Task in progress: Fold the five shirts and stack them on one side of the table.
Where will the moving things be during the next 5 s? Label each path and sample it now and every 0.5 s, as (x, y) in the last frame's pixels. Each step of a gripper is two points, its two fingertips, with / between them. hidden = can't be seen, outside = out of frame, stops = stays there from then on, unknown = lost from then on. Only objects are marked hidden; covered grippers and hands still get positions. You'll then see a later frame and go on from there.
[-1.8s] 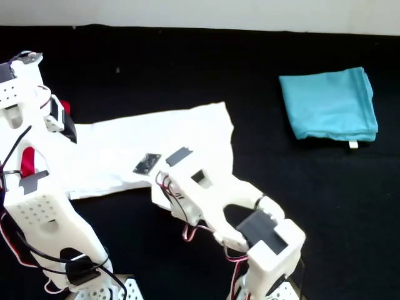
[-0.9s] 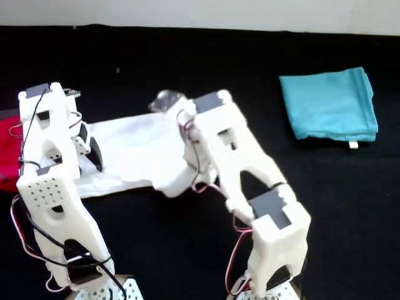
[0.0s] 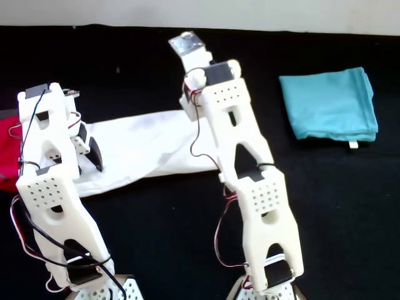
white shirt: (132, 151) (132, 151) (132, 151) (132, 151) (132, 151) (132, 151) (133, 150) (139, 148) (159, 142) (178, 141) (182, 139)
left gripper: (101, 171)/(80, 174) (101, 171)/(80, 174) (101, 171)/(80, 174) (92, 173)/(71, 177) (69, 176)/(49, 184) (57, 182)/(38, 191) (59, 188)/(45, 194) (65, 170)/(59, 172) (121, 142)/(115, 144) (193, 143)/(186, 141) (198, 134)/(186, 132)
right gripper: (204, 116)/(211, 112) (189, 126)/(198, 122) (175, 137)/(184, 131) (171, 139)/(181, 132) (183, 127)/(193, 121) (190, 121)/(200, 115) (200, 116)/(211, 110) (255, 128)/(267, 124) (279, 194)/(289, 193) (283, 214)/(291, 213) (284, 214)/(292, 213)

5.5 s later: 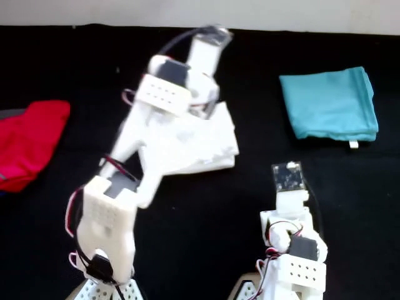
left gripper: (204, 126)/(186, 124) (171, 132)/(164, 131) (201, 104)/(195, 104) (199, 120)/(188, 118) (221, 139)/(212, 135) (227, 141)/(219, 137) (228, 161)/(219, 156) (201, 140)/(192, 137) (170, 123)/(162, 122) (129, 127)/(120, 126) (98, 129)/(89, 130)
right gripper: (285, 214)/(292, 214) (285, 214)/(292, 214) (285, 214)/(292, 214) (285, 214)/(292, 214) (285, 214)/(292, 214) (285, 214)/(292, 214) (285, 214)/(292, 214) (285, 214)/(292, 214) (280, 209)/(288, 208) (255, 179)/(264, 178) (235, 159)/(245, 156)

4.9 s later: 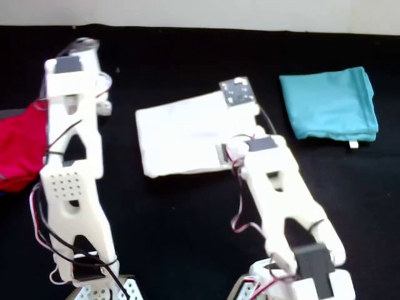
white shirt: (187, 135) (191, 138) (193, 140) (194, 141) (194, 142) (195, 141) (247, 122) (295, 124) (320, 96) (324, 90) (324, 91)
left gripper: (96, 129)/(87, 130) (111, 130)/(102, 130) (122, 131)/(114, 132) stops
right gripper: (235, 156)/(245, 154) (237, 156)/(247, 153) (236, 138)/(249, 135) (218, 133)/(237, 129) (198, 140)/(220, 135) (200, 140)/(212, 138) (263, 117)/(271, 116) (310, 122)/(317, 121) (335, 92)/(342, 91) (340, 84)/(346, 82) (340, 85)/(346, 82)

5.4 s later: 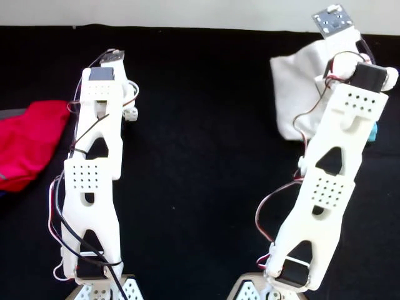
white shirt: (324, 92) (329, 95) (332, 99) (335, 103) stops
right gripper: (340, 85)/(346, 82) (344, 91)/(351, 88) (348, 98)/(355, 95) (351, 104)/(361, 101) (343, 101)/(363, 96) (339, 90)/(356, 86) (343, 115)/(358, 111) (330, 172)/(344, 168) (289, 210)/(297, 208) (268, 215)/(275, 212) (267, 215)/(274, 212)

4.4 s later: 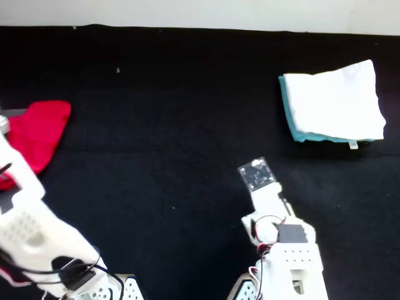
red shirt: (24, 146) (24, 146) (24, 146) (32, 144) (72, 135) (132, 159) (119, 170) (110, 172) (105, 173) (102, 175) (101, 175)
left gripper: outside outside outside outside (62, 130)/(54, 130) (113, 165)/(105, 163) (89, 211)/(83, 209) (71, 208)/(65, 208) (63, 210)/(57, 211) (56, 213)/(50, 213) (54, 213)/(48, 214)
right gripper: (268, 215)/(275, 212) (267, 215)/(274, 212) (267, 215)/(274, 212) (267, 215)/(274, 212) (267, 215)/(274, 212) (267, 215)/(274, 212) (266, 211)/(274, 209) (251, 187)/(261, 183) (186, 138)/(199, 131) (137, 139)/(151, 129) (119, 151)/(129, 143)

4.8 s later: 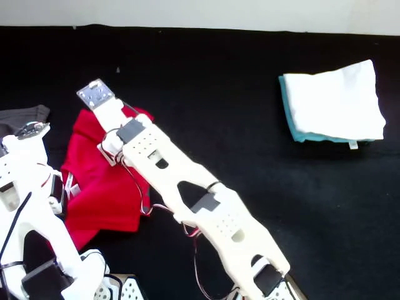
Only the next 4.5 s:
red shirt: (101, 175) (101, 176) (116, 122) (143, 133) (169, 145) (187, 152) (191, 154) (195, 155) (198, 155) (199, 155)
left gripper: (54, 213)/(48, 214) (54, 213)/(48, 214) (36, 170)/(29, 171) (58, 176)/(45, 174) (80, 182)/(61, 178) (104, 183)/(82, 177) (129, 176)/(111, 170) (155, 168)/(140, 163) (172, 163)/(161, 159) (177, 161)/(170, 157)
right gripper: (117, 152)/(129, 141) (122, 149)/(127, 145) (168, 97)/(175, 94) (198, 112)/(210, 109) (228, 127)/(245, 123) (248, 143)/(268, 140) (256, 163)/(272, 160) (263, 182)/(277, 180) (267, 194)/(280, 193) (267, 194)/(280, 193)

